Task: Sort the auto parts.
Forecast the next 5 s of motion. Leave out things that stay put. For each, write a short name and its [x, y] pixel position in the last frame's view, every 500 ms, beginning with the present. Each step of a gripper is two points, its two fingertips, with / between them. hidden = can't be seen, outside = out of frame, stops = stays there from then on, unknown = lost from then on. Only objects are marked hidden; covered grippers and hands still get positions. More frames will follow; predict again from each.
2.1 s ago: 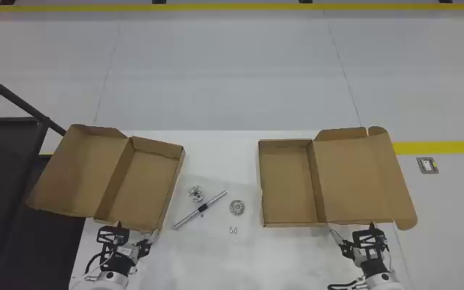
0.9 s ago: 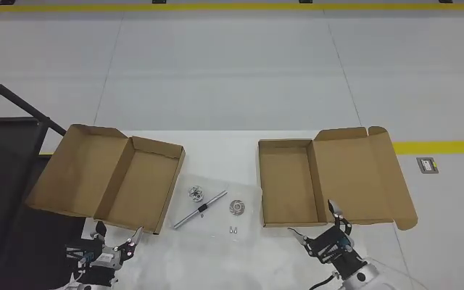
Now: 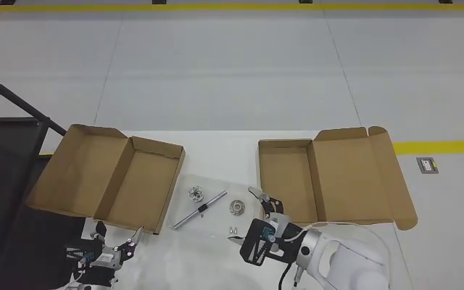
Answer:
round metal flange: [237, 207] [237, 207] hidden hidden hidden [237, 207] [237, 207] [237, 207] [244, 188] [252, 168] [259, 149]
robot's right gripper: [229, 242]/[253, 185] [211, 243]/[224, 189] [212, 238]/[222, 192] [215, 233]/[226, 191] [225, 222]/[232, 197] [228, 221]/[236, 195] [231, 217]/[238, 198] [233, 210]/[236, 204] [221, 202]/[223, 195] [221, 197]/[224, 189] [256, 151]/[262, 146]

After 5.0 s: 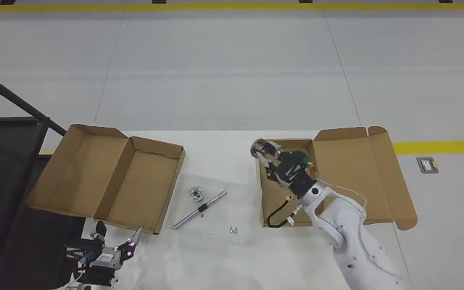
round metal flange: [259, 149] [279, 147] [280, 147] [279, 147] [279, 147] hidden hidden hidden [289, 166] stops
robot's right gripper: [256, 151]/[262, 146] [276, 148]/[282, 144] [276, 148]/[282, 144] [276, 148]/[282, 144] [274, 151]/[280, 147] [285, 159]/[290, 155] [285, 166]/[290, 163] [270, 166]/[300, 146] [242, 197]/[265, 156] [235, 206]/[254, 163] [223, 233]/[222, 191]

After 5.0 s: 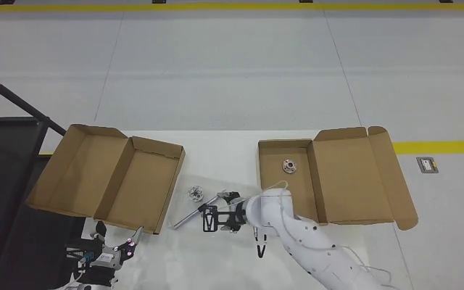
small silver bolt: [231, 230] hidden hidden hidden hidden hidden [236, 178] hidden hidden hidden hidden
robot's right gripper: [223, 233]/[222, 191] [225, 236]/[222, 214] [228, 240]/[224, 220] [229, 239]/[226, 223] [229, 237]/[227, 228] [220, 221]/[220, 218] [222, 184]/[223, 180] [273, 182]/[276, 177] [281, 172]/[283, 169] [284, 193]/[285, 191] [283, 195]/[284, 191]

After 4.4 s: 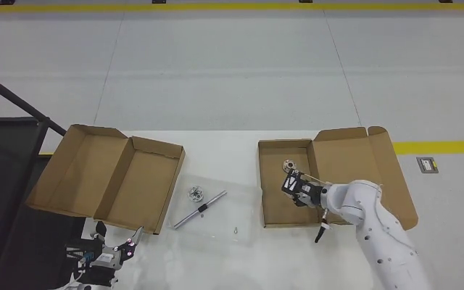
robot's right gripper: [285, 193]/[286, 190] [283, 195]/[284, 192] [281, 200]/[286, 187] [266, 196]/[271, 178] [243, 228]/[244, 183] [233, 234]/[234, 187] [231, 238]/[230, 202] [234, 239]/[233, 219] [235, 239]/[234, 220] [235, 233]/[235, 226] [225, 217]/[225, 215]

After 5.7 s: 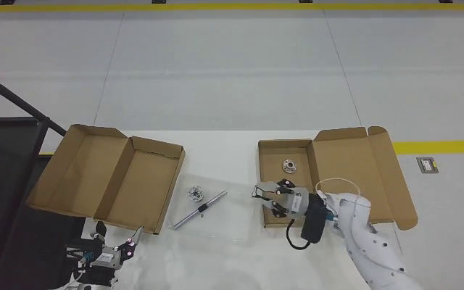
small silver bolt: [254, 191] [277, 188] hidden hidden hidden hidden hidden hidden hidden [277, 192] [277, 191]
robot's left gripper: [94, 224]/[143, 230] [94, 224]/[143, 230] [94, 224]/[143, 230] [94, 224]/[143, 230] [94, 224]/[143, 230] [94, 224]/[143, 230] [94, 224]/[143, 230] [99, 224]/[147, 232] [122, 205]/[166, 232] [118, 199]/[164, 226] [130, 189]/[169, 223]
robot's right gripper: [253, 193]/[254, 191] [273, 182]/[274, 180] [285, 196]/[286, 194] [278, 194]/[279, 193] [278, 192]/[279, 191] [277, 194]/[281, 189] [276, 194]/[285, 182] [255, 206]/[273, 168] [247, 253]/[249, 206] [250, 262]/[251, 216] [247, 274]/[241, 231]

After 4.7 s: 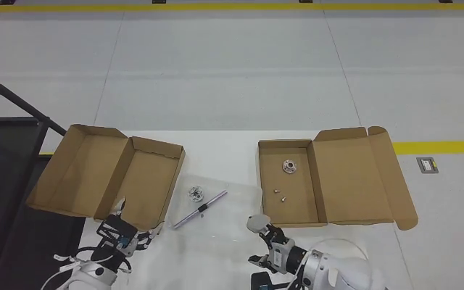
robot's left gripper: [118, 198]/[165, 225] [138, 185]/[170, 225] [149, 189]/[174, 232] [178, 186]/[197, 231] [187, 188]/[206, 228] [186, 185]/[206, 221] [188, 182]/[209, 215] [188, 181]/[210, 210] [188, 180]/[210, 208] [195, 186]/[206, 198] [191, 190]/[202, 204]
robot's right gripper: [250, 262]/[251, 216] [247, 282]/[236, 244] [248, 287]/[236, 251] stops

